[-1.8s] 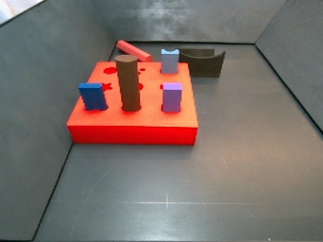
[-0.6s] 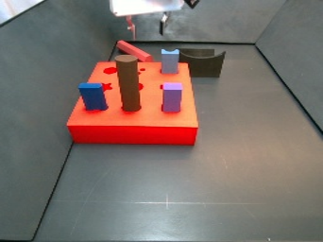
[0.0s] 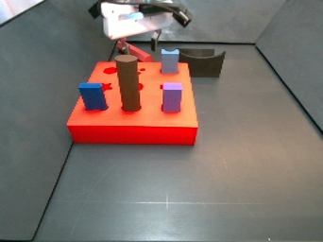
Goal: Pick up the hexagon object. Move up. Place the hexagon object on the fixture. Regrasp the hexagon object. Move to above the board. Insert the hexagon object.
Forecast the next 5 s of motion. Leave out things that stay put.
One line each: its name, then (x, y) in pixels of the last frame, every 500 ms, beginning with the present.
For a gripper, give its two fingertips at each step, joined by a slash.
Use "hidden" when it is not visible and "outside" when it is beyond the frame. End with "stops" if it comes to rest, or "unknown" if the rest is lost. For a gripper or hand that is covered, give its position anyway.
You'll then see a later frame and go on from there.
red hexagonal peg: (135, 52) (135, 52) (135, 52) (135, 52) (135, 48) (135, 37) (134, 26) (133, 11) hidden (158, 5) (169, 7)
gripper: (153, 52)/(131, 58) (152, 57)/(130, 64) (145, 59)/(135, 62) (147, 58)/(137, 61) (147, 55)/(137, 58) (146, 43)/(136, 46) (147, 32)/(136, 34) (146, 16)/(134, 19) outside/(133, 1) (160, 9)/(146, 11) (178, 18)/(164, 19)

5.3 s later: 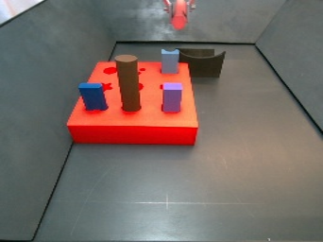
red hexagonal peg: (180, 10) (199, 8) (205, 8) (203, 11) (200, 15) (201, 26) (200, 42) (199, 51) stops
gripper: (189, 22)/(174, 23) (212, 12)/(195, 14) (216, 10)/(199, 12) (216, 10)/(200, 11) (216, 10)/(199, 9) (214, 21)/(197, 21) (211, 46)/(196, 46) (221, 48)/(188, 48) (227, 22)/(191, 23) outside outside

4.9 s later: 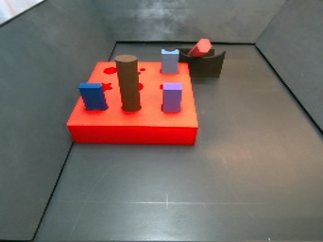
red hexagonal peg: (199, 51) (199, 51) (199, 51) (199, 51) (199, 51) (199, 51) (199, 51) (199, 50) (200, 50) (203, 46) (213, 23)
gripper: outside outside outside outside outside outside outside (228, 15)/(193, 17) (223, 41)/(191, 43) (215, 48)/(200, 49) (224, 23)/(208, 23)

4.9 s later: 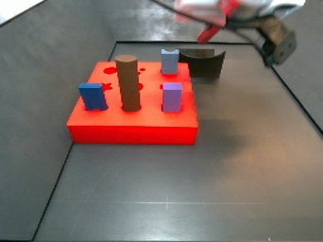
red hexagonal peg: (212, 28) (216, 2) hidden hidden hidden (155, 3) (149, 7) hidden (99, 10) (94, 19) (96, 26)
gripper: (222, 29)/(207, 29) outside outside outside outside outside outside outside outside outside outside

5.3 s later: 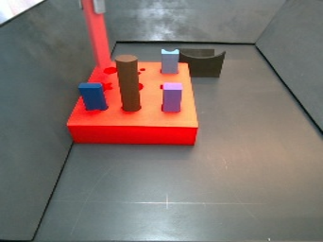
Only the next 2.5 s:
red hexagonal peg: (97, 31) (99, 32) (103, 33) (107, 35) (108, 35) (105, 35)
gripper: (101, 12)/(88, 9) (103, 17)/(92, 15) (104, 21)/(91, 19) (115, 22)/(101, 19) (116, 22)/(102, 20) (107, 25)/(93, 22)

